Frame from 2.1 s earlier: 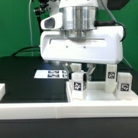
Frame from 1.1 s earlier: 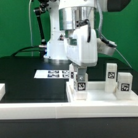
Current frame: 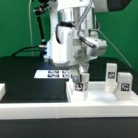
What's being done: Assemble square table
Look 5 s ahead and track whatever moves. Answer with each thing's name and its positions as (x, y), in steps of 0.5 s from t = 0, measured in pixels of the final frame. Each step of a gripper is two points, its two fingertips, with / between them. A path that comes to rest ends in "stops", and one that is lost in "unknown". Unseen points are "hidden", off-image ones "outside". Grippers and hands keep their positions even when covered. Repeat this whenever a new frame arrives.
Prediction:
gripper: (83, 79)/(78, 82) (81, 78)/(79, 83) (76, 79)/(84, 83) (72, 79)/(91, 81) (69, 79)/(93, 81) (69, 79)/(91, 81) (75, 80)/(85, 80) (75, 80)/(82, 81) (78, 79)/(81, 81) (81, 79)/(80, 81) (83, 80)/(80, 82)

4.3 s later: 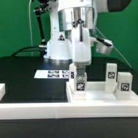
gripper: (80, 79)/(81, 81) (83, 80)/(80, 82) (83, 79)/(80, 83) (79, 79)/(84, 83) (75, 78)/(93, 82) (70, 78)/(94, 80) (67, 80)/(93, 80) (73, 80)/(84, 80) (73, 80)/(84, 80) (73, 79)/(82, 81) (77, 79)/(80, 81)

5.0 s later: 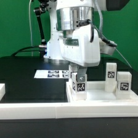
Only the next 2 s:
gripper: (77, 79)/(80, 81) (81, 79)/(80, 81) (81, 79)/(78, 81) (83, 78)/(79, 82) (90, 75)/(85, 80)

